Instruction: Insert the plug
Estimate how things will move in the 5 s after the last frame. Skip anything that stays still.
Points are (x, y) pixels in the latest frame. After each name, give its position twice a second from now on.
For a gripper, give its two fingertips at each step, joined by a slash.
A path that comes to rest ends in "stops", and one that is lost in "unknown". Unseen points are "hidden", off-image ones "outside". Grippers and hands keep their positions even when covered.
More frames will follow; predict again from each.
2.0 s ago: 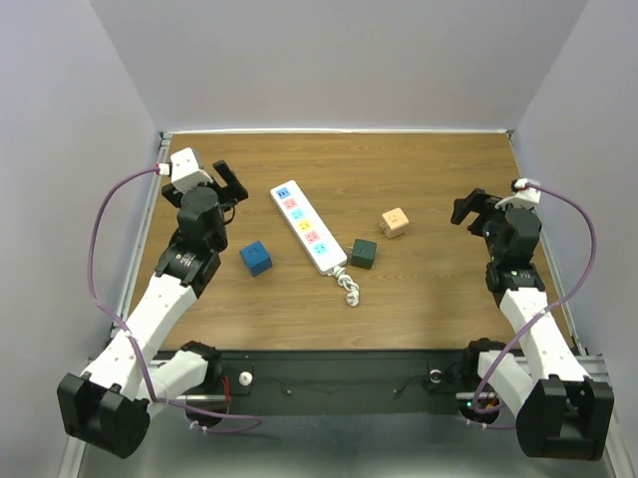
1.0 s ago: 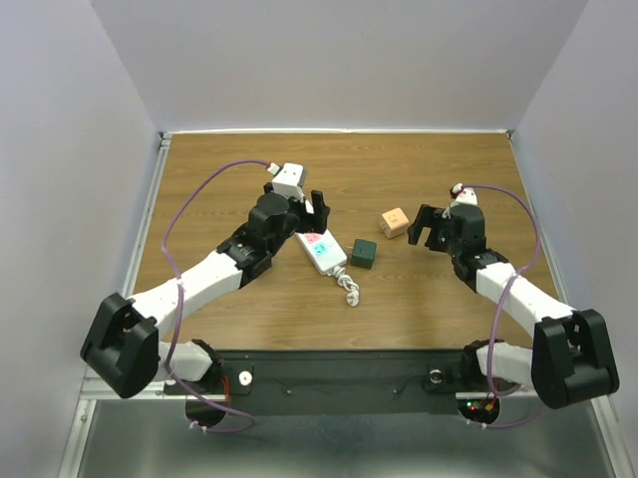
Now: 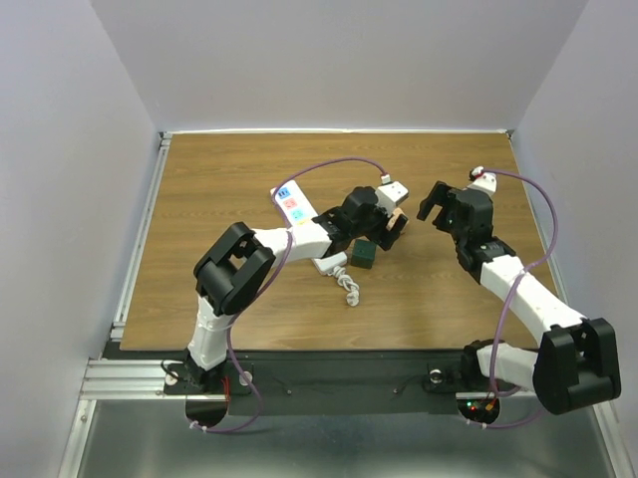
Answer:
tan cube plug: (394, 222) (398, 220) (402, 216) (403, 214) (403, 214) (403, 214) (403, 215) (400, 218) (393, 222) (371, 197) (378, 206)
robot's left gripper: (378, 216)/(399, 235) (379, 217)/(399, 237) (395, 230)/(395, 230) (382, 198)/(382, 198) (388, 212)/(412, 219) (390, 204)/(419, 210) (387, 212)/(415, 220) (396, 211)/(415, 217) (386, 216)/(405, 224) (362, 196)/(375, 201) (373, 205)/(375, 202)
robot's right gripper: (423, 201)/(454, 212) (426, 199)/(458, 210) (426, 201)/(457, 211) (426, 186)/(459, 193) (439, 184)/(471, 196) (440, 182)/(472, 195) (440, 181)/(472, 194) (440, 181)/(471, 194) (438, 182)/(470, 193) (411, 192)/(440, 185) (391, 209)/(410, 187)

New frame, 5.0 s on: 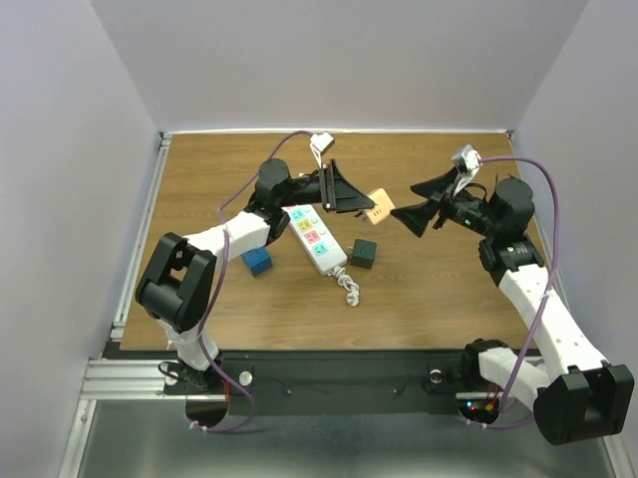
tan cube plug: (378, 206) (376, 206) (381, 208) (389, 210) (390, 212) (389, 213) (383, 211) (380, 209) (369, 212) (345, 226) (330, 237)
robot's left gripper: (373, 205)/(375, 202) (373, 214)/(372, 194) (380, 218)/(377, 197) (389, 217)/(386, 197) (390, 219)/(387, 199) (389, 219)/(386, 199) (379, 221)/(377, 192) (371, 218)/(370, 190) (332, 185)/(341, 178) (293, 197)/(317, 190) (283, 209)/(308, 203)
robot's right gripper: (391, 209)/(410, 187) (389, 225)/(399, 192) (386, 227)/(390, 191) (384, 233)/(382, 194) (382, 233)/(378, 200) (382, 233)/(378, 201) (377, 219)/(382, 197) (372, 214)/(379, 198) (364, 206)/(374, 195) (328, 222)/(342, 213) (312, 232)/(327, 223)

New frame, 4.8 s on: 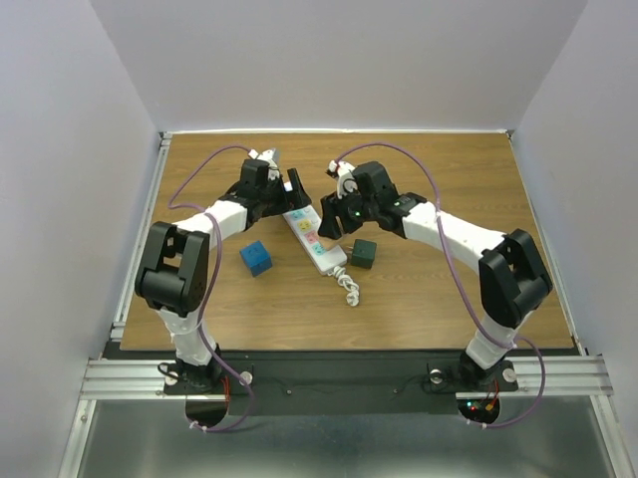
tan cube plug: (331, 235) (328, 240) (325, 240) (329, 231) (344, 218) (339, 267) (341, 288) (354, 273) (367, 242) (373, 207) (371, 177)
blue cube plug: (255, 258) (255, 258) (255, 258) (255, 258) (255, 258) (255, 258) (255, 258) (255, 258) (258, 266) (267, 286) (279, 304)
dark green cube plug: (363, 253) (363, 253) (363, 253) (363, 253) (363, 253) (363, 253) hidden hidden hidden hidden (358, 161)
white power strip: (309, 228) (309, 228) (309, 228) (309, 228) (309, 228) (309, 228) (310, 228) (303, 230) (300, 236) (307, 244) (334, 247)
robot's left gripper: (285, 207)/(310, 201) (282, 209)/(307, 204) (282, 214)/(306, 209) (280, 208)/(305, 203) (277, 170)/(305, 166) (302, 173)/(328, 174) (309, 185)/(334, 187) (303, 198)/(328, 200) (303, 213)/(330, 215) (318, 218)/(343, 220) (335, 213)/(360, 213)
robot's right gripper: (318, 232)/(332, 223) (313, 240)/(329, 231) (312, 237)/(328, 229) (314, 234)/(331, 226) (326, 216)/(346, 208) (323, 263)/(340, 256) (326, 287)/(343, 280) (338, 271)/(358, 266) (361, 232)/(382, 229) (362, 192)/(382, 191) (362, 166)/(382, 168)

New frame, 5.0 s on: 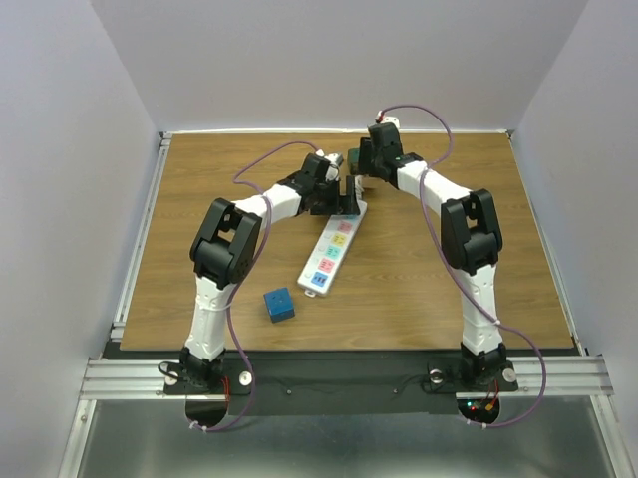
tan cube plug: (371, 177) (385, 174) (387, 190) (386, 203) (383, 208) (382, 209) (381, 210) (380, 211) stops
white power strip: (334, 247) (365, 251) (365, 251) (365, 251) (365, 251) (365, 251) (365, 251) (365, 252) stops
robot's left gripper: (335, 213)/(360, 213) (354, 220)/(378, 219) (342, 231)/(367, 231) (345, 236)/(369, 238) (345, 245)/(369, 246) (349, 245)/(367, 246) (350, 246)/(368, 247) (352, 246)/(368, 247) (355, 248)/(371, 250) stops
robot's right gripper: (362, 166)/(382, 168) (375, 161)/(396, 163) (381, 174)/(402, 177) (377, 195)/(397, 198) (373, 203)/(393, 206) (373, 201)/(393, 204) (373, 198)/(393, 202) (372, 198)/(392, 201) (378, 203)/(398, 208) (373, 204)/(393, 208) (371, 207)/(392, 210)

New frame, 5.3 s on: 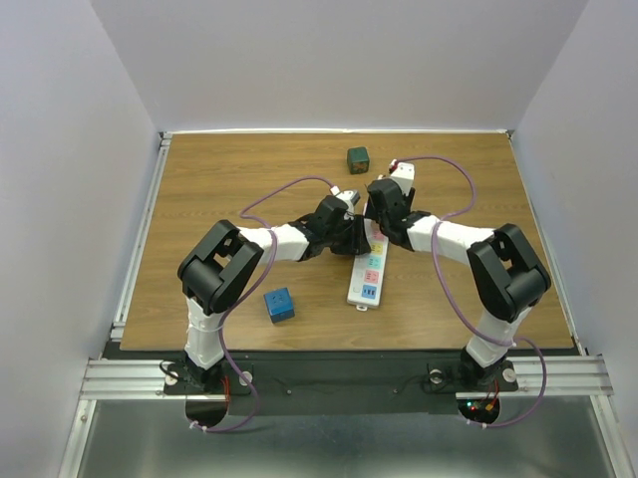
tan cube plug: (380, 217) hidden hidden hidden (364, 201) stops
blue cube plug: (279, 304) (279, 304) (279, 304) (279, 304) (279, 304) (279, 304) (279, 304) (280, 303) (286, 302) (302, 291) (323, 265)
white power strip: (369, 255) (369, 255) (365, 251) (361, 246) (356, 241) stops
robot's left gripper: (357, 249)/(371, 250) (357, 249)/(371, 250) (353, 247)/(370, 249) (318, 228)/(346, 228) (267, 263)/(297, 255) (254, 286)/(282, 272) (262, 297)/(290, 283) (263, 303)/(292, 290) (275, 299)/(298, 291) (298, 282)/(321, 274) (313, 261)/(334, 253)
robot's right gripper: (371, 209)/(391, 213) (368, 211)/(389, 214) (366, 208)/(386, 211) (360, 206)/(381, 208) (355, 193)/(375, 195) (345, 199)/(374, 200) (345, 199)/(374, 200) (344, 200)/(373, 200) (347, 198)/(377, 197) (357, 204)/(386, 195) (331, 254)/(353, 230)

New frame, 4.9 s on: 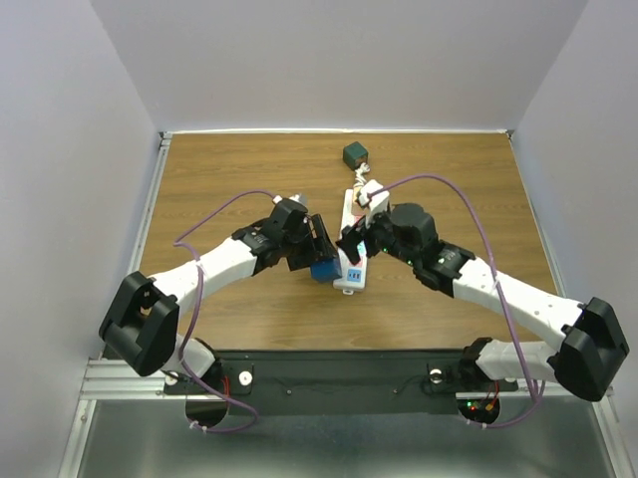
blue cube plug: (324, 267) (321, 259) (321, 253) (321, 253) (321, 253) hidden (349, 248) (340, 227) (300, 226) stops
robot's left gripper: (315, 262)/(337, 254) (315, 256)/(335, 245) (320, 255)/(337, 242) (321, 258)/(337, 241) (323, 258)/(338, 241) (322, 253)/(336, 234) (320, 233)/(336, 213) (309, 220)/(331, 207) (304, 203)/(332, 201) (278, 211)/(308, 206) (287, 219)/(316, 217)
robot's right gripper: (337, 239)/(360, 218) (320, 267)/(341, 240) (313, 271)/(336, 246) (315, 265)/(338, 243) (318, 263)/(340, 242) (322, 261)/(342, 238) (350, 246)/(350, 246) (367, 233)/(368, 232) (361, 227)/(381, 218) (357, 233)/(380, 222) (356, 235)/(380, 223)

